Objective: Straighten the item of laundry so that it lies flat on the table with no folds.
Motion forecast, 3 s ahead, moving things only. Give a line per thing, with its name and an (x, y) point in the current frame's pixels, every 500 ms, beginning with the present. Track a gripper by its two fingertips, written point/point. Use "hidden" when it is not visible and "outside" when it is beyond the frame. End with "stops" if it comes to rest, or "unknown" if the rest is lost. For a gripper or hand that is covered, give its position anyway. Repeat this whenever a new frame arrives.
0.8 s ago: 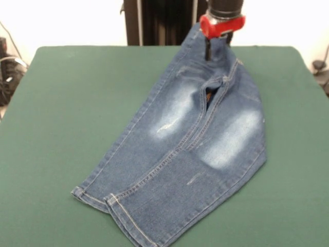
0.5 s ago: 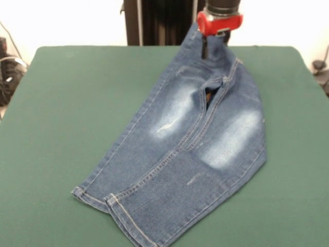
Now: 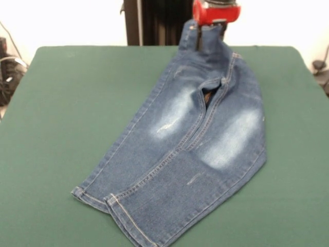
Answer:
gripper: (219, 51)/(204, 52) (221, 44)/(205, 45) (224, 42)/(208, 43) (227, 43)/(211, 43) (233, 41)/(216, 42) (232, 37)/(215, 37) (230, 38)/(213, 39)

